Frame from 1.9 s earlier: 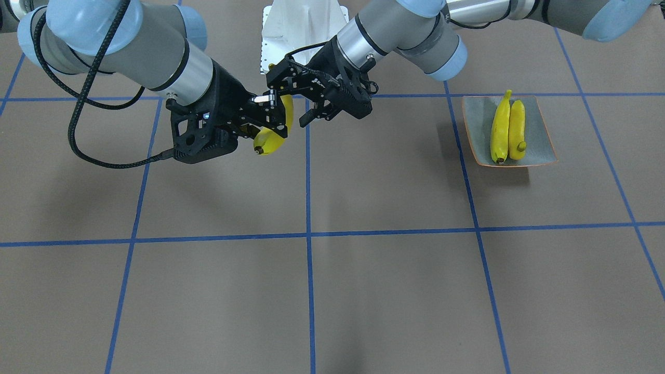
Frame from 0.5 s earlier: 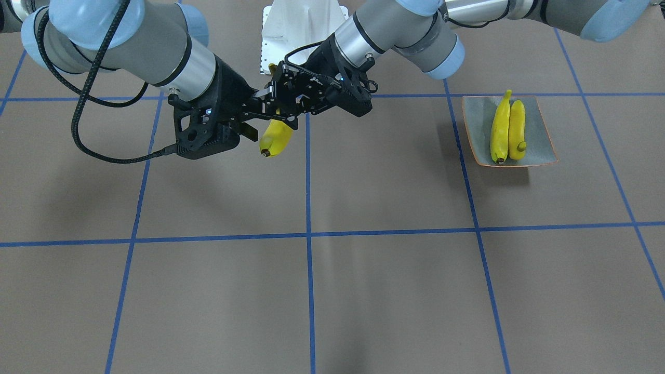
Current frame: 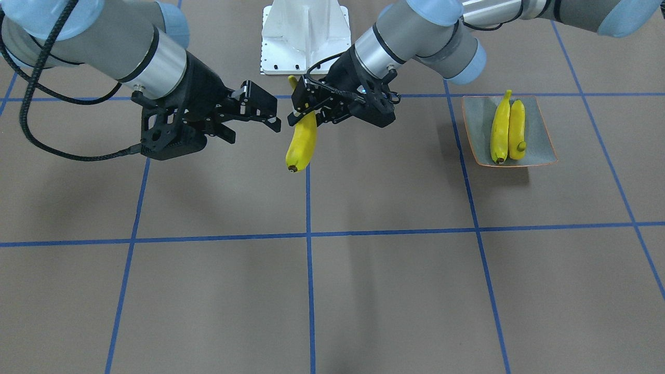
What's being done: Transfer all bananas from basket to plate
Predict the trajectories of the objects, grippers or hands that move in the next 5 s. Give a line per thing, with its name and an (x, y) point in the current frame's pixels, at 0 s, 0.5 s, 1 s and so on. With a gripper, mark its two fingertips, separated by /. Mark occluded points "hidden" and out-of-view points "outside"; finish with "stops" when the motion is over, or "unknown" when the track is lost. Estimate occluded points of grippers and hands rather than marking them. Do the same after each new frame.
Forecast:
yellow banana: (302, 131) (375, 120) (413, 117) (448, 115) (483, 113) (484, 118) (481, 123) (485, 123) stops
robot's left gripper: (306, 128)/(289, 122) (375, 114)/(361, 110) (429, 102)/(417, 100) (468, 99)/(456, 99) (482, 98)/(471, 100) (483, 102)/(472, 104) (482, 103)/(471, 106) (491, 102)/(470, 108) (514, 112)/(492, 116) (548, 127)/(526, 127) (550, 137)/(527, 136)
robot's right gripper: (276, 128)/(235, 139) (223, 157)/(182, 162) (177, 186)/(139, 184) (126, 200)/(89, 198) (104, 204)/(66, 202) (97, 205)/(59, 203) (97, 205)/(59, 203) (96, 205)/(58, 203) (66, 207)/(27, 206) outside outside

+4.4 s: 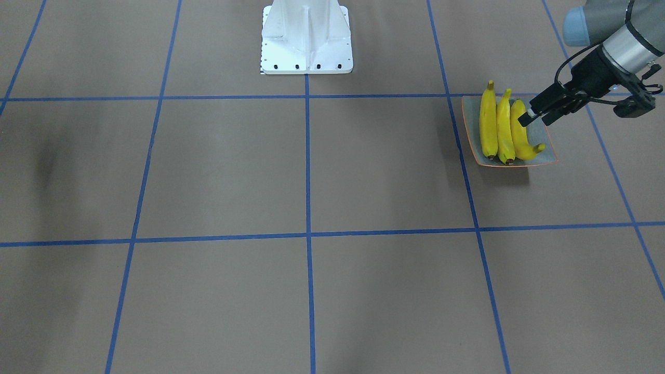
robot's left gripper: (542, 124)/(519, 124) (551, 136)/(528, 135) (548, 140)/(524, 138) (547, 143)/(523, 142) stops

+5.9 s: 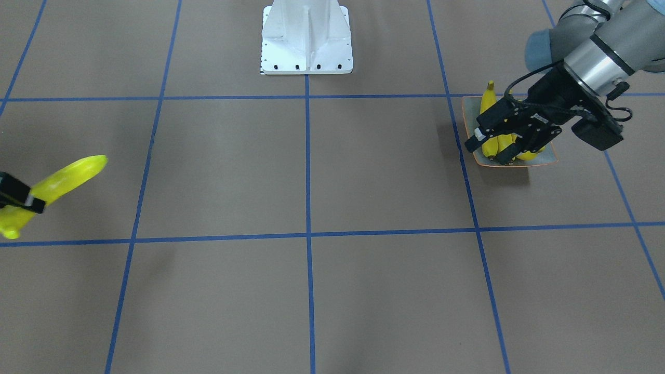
bright yellow curved banana: (50, 191) (178, 163) (239, 136) (260, 126) (273, 119) (285, 113) (288, 112) (290, 111) (290, 111) (290, 111) (297, 117)
robot's left gripper: (498, 161)/(469, 149) (443, 150)/(411, 132) (390, 138)/(358, 116) (359, 127)/(326, 103) (337, 117)/(305, 92) (324, 113)/(293, 88) (316, 107)/(285, 82) (309, 105)/(282, 83) (301, 101)/(284, 88) (300, 99)/(283, 85) (297, 97)/(284, 86)
robot's right gripper: (41, 208)/(24, 209) (178, 179)/(161, 182) (240, 152)/(224, 158) (270, 135)/(254, 143) (279, 130)/(263, 137) (288, 124)/(271, 132) (290, 122)/(274, 130) stops

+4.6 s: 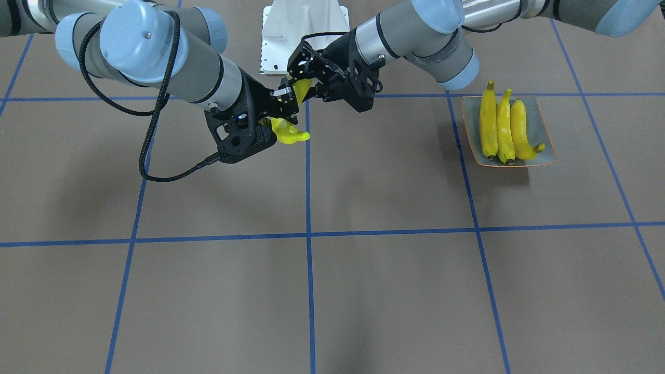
bright yellow curved banana: (290, 111) (300, 119) (311, 128) (321, 136) (416, 151) (481, 157) (504, 146) (566, 138) (576, 130) (567, 127) (554, 127)
robot's left gripper: (299, 99)/(283, 85) (297, 96)/(283, 86) (297, 95)/(283, 85) (322, 112)/(309, 104) (411, 135)/(399, 130) (466, 135)/(456, 133) (486, 128)/(476, 127) (548, 122)/(536, 120) (565, 112)/(552, 110) (559, 112)/(545, 111) (547, 111)/(533, 109)
robot's right gripper: (292, 121)/(276, 129) (293, 120)/(276, 129) (300, 114)/(263, 132) (284, 128)/(245, 145) (244, 156)/(204, 169) (227, 173)/(186, 182) (215, 185)/(174, 192) (215, 188)/(173, 194) stops

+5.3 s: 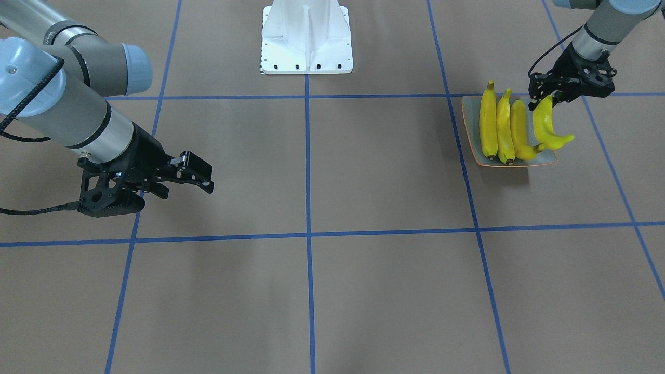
robot's left gripper: (544, 111)/(530, 109) (543, 114)/(529, 113) (543, 115)/(529, 114) (551, 119)/(531, 118) (558, 121)/(523, 119) (551, 127)/(516, 125) (563, 136)/(522, 132) (623, 159)/(576, 154) outside/(659, 164) outside outside
robot's right gripper: (209, 188)/(168, 194) (209, 189)/(168, 194) (210, 188)/(168, 194) (210, 188)/(169, 194) (205, 191)/(163, 196) (163, 204)/(120, 209) (67, 219)/(21, 226) outside outside outside outside

